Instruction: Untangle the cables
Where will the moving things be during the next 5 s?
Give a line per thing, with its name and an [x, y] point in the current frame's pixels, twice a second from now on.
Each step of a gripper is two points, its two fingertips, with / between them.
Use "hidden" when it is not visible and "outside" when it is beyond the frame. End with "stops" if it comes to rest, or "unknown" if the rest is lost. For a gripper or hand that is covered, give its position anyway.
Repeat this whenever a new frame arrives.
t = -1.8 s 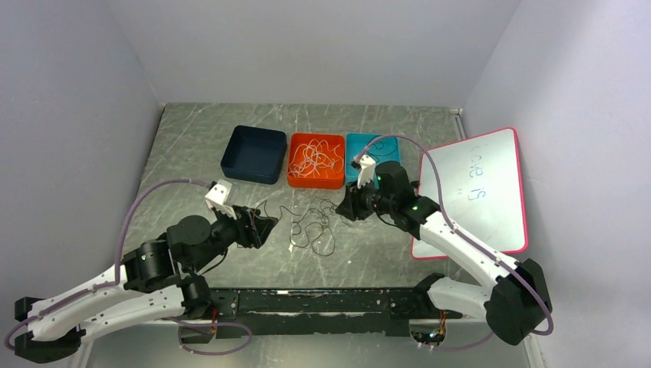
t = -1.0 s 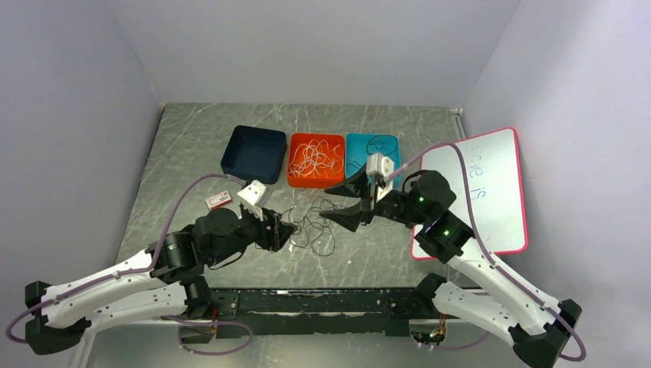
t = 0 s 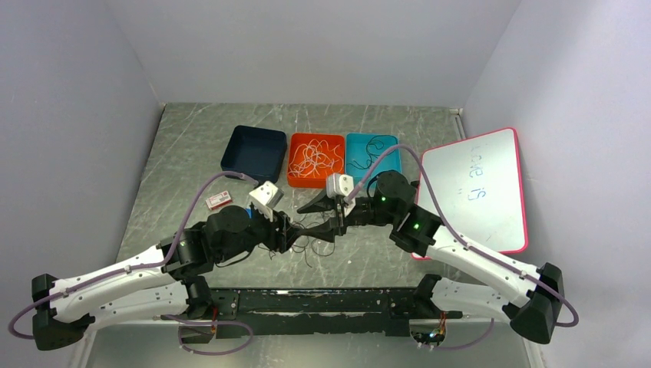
thin black cable: [315, 222] [315, 222] [316, 219] [327, 209] [362, 175] [363, 168] [358, 169] [364, 159] [369, 157] [369, 163] [372, 164]
robot's left gripper: [291, 219]/[304, 229] [290, 218]/[304, 228] [287, 218]/[302, 227] [285, 218]/[301, 227] [280, 223]/[296, 231] [275, 222]/[291, 230] [270, 223]/[286, 229] [276, 231]/[291, 237] [280, 232]/[294, 238] stops
robot's right gripper: [297, 231]/[296, 212] [291, 229]/[292, 219] [307, 212]/[307, 212] [328, 188]/[328, 188] [374, 151]/[374, 151] [369, 152]/[369, 152] [345, 158]/[345, 158] [374, 137]/[374, 137] [383, 133]/[383, 133] [372, 149]/[376, 149] [377, 138]/[391, 140]

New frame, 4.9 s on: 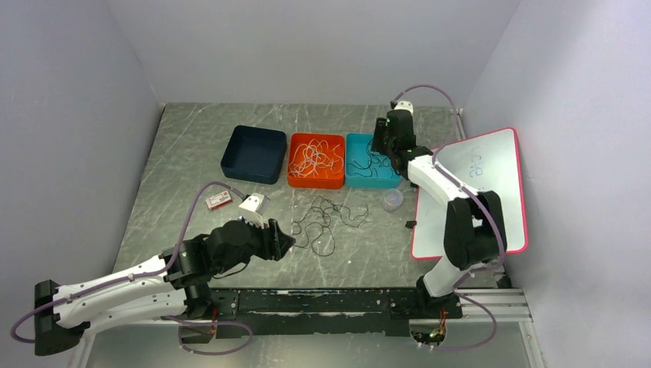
thin black cable: [333, 216] [333, 216] [333, 216] [333, 216] [321, 220] [308, 229] [305, 229] [309, 220] [305, 213] [306, 216] [304, 194]
thin dark brown cable: [313, 231] [313, 231] [313, 231] [313, 231] [310, 231] [299, 240] [297, 241] [305, 231] [306, 229] [310, 254] [312, 263]
robot's left gripper: [281, 234]/[295, 239] [281, 235]/[297, 240] [278, 227]/[293, 229] [278, 231]/[292, 233] [277, 230]/[291, 233] [263, 209]/[277, 217] [279, 204]/[292, 220] [298, 196]/[312, 219] [309, 205]/[320, 224] [311, 231]/[314, 236] [306, 244]/[308, 248]
robot's right gripper: [376, 141]/[389, 143] [354, 156]/[368, 155] [333, 218]/[344, 213] [326, 235]/[335, 230] [323, 233]/[323, 233] [308, 219]/[308, 219] [305, 221]/[305, 221] [301, 208]/[301, 208] [294, 203]/[294, 203] [303, 188]/[303, 188] [321, 152]/[321, 152]

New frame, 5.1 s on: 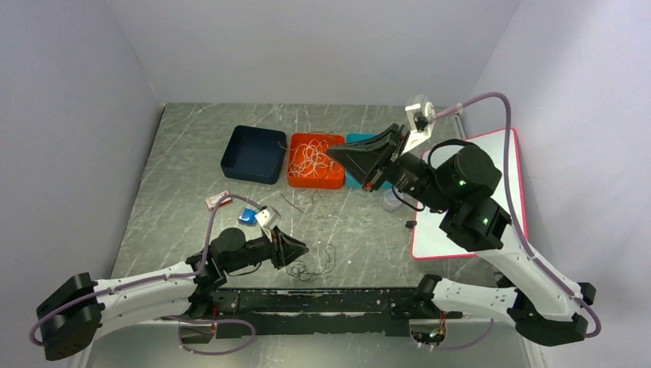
thin black cable: [302, 185] [332, 217] [323, 196] [362, 175] [376, 157] [377, 152] [374, 154] [372, 158] stops
robot's left gripper: [305, 245]/[308, 248] [300, 241]/[305, 246] [297, 239]/[302, 244] [296, 240]/[301, 245] [295, 239]/[301, 243] [293, 241]/[299, 245] [292, 240]/[298, 245] [292, 242]/[298, 246] [292, 242]/[298, 246] [287, 242]/[298, 248] [279, 235]/[294, 239]
robot's right gripper: [328, 147]/[328, 147] [333, 175]/[333, 175] [345, 161]/[345, 161] [361, 137]/[361, 137] [383, 108]/[383, 108] [385, 104]/[385, 104] [376, 117]/[376, 117] [371, 138]/[371, 138] [367, 155]/[374, 156] [373, 139]/[395, 142] [355, 166]/[377, 166]

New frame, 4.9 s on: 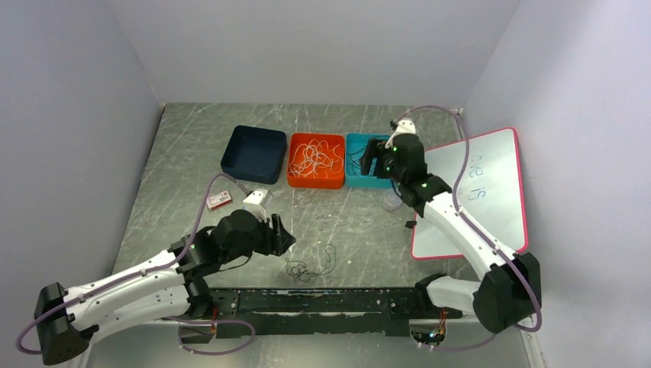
thin dark brown cable: [311, 263] [311, 263] hidden hidden [305, 221] [300, 217] hidden [247, 149] [250, 156] [252, 161] [253, 162]
robot's left gripper: [279, 235]/[294, 239] [290, 269]/[307, 275] [291, 265]/[309, 271] [300, 262]/[301, 263] [294, 227]/[295, 227] [276, 199]/[276, 199] [249, 154]/[249, 155] [241, 135]/[242, 135] [246, 134]/[246, 134] [249, 142]/[256, 142] [237, 126]/[250, 126]
robot's right gripper: [361, 159]/[383, 160] [348, 206]/[369, 204] [348, 206]/[369, 204] [349, 206]/[369, 204] [342, 205]/[362, 198] [338, 206]/[355, 196] [337, 212]/[354, 202] [342, 211]/[364, 199] [345, 216]/[368, 204] [348, 217]/[371, 206] [353, 211]/[377, 201]

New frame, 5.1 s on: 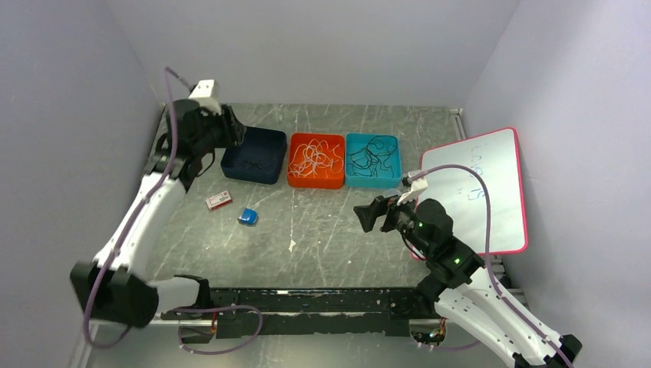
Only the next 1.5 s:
robot's left gripper: [230, 128]/[245, 128] [220, 185]/[246, 184] [224, 199]/[248, 197] [222, 199]/[246, 197]
robot's right gripper: [356, 206]/[381, 199] [361, 196]/[389, 194] [365, 193]/[393, 193] [365, 190]/[394, 189]

